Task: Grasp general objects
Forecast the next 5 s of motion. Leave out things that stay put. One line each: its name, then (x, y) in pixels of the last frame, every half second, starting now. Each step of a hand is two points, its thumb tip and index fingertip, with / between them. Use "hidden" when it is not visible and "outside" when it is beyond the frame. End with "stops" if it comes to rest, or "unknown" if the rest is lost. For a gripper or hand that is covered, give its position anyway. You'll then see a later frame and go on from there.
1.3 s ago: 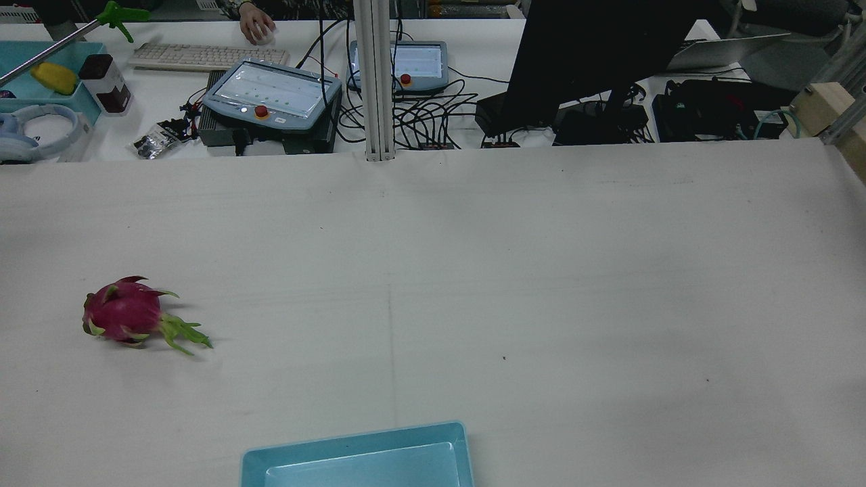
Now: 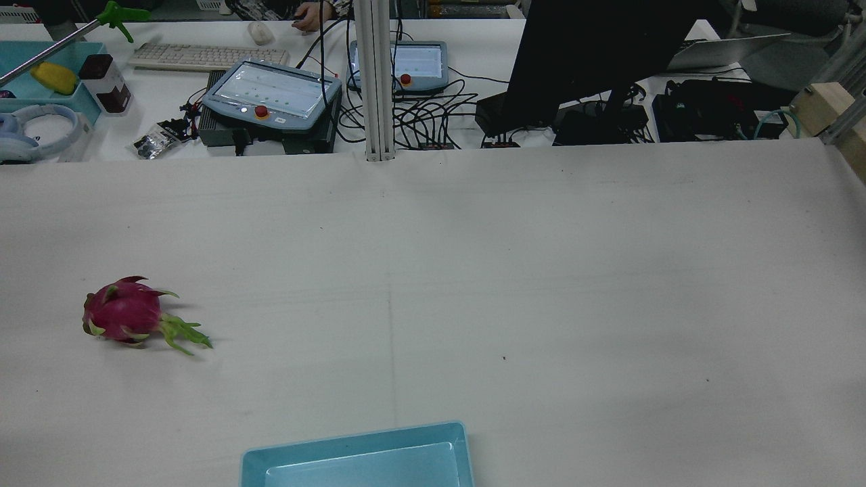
white five-fingered robot hand: outside outside outside outside (1, 295)/(73, 202) (65, 343)/(144, 259) (83, 360)/(159, 277) (97, 374)/(171, 292) (96, 379)/(170, 296) stops

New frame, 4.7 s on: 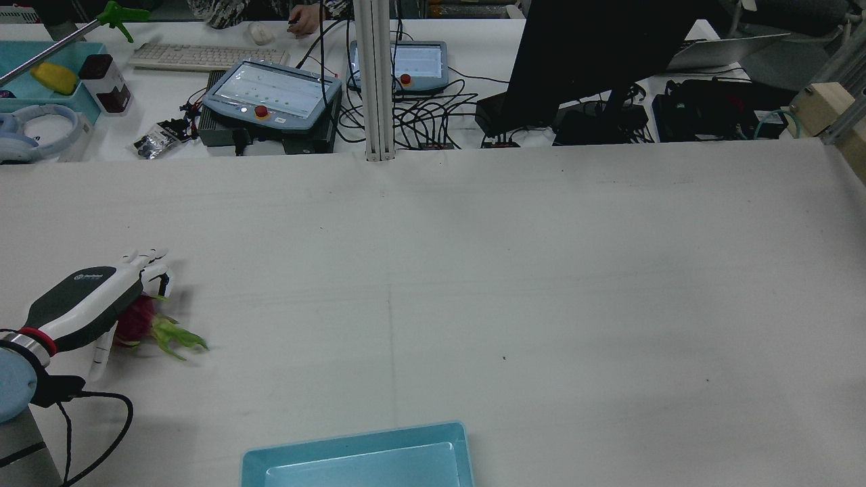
pink dragon fruit: (129, 317) (127, 318) (123, 333) (132, 324) (184, 285) (275, 294) (341, 403) (363, 476) hidden hidden (379, 484)
white five-fingered robot hand: (93, 380)/(165, 298) (94, 382)/(162, 296) (96, 387)/(164, 299) (105, 378)/(175, 287) (150, 338)/(230, 254) (220, 342)/(323, 268) (279, 437)/(393, 388) (320, 486)/(434, 476) (352, 486)/(468, 486) (357, 486)/(482, 486) (325, 486)/(453, 486)

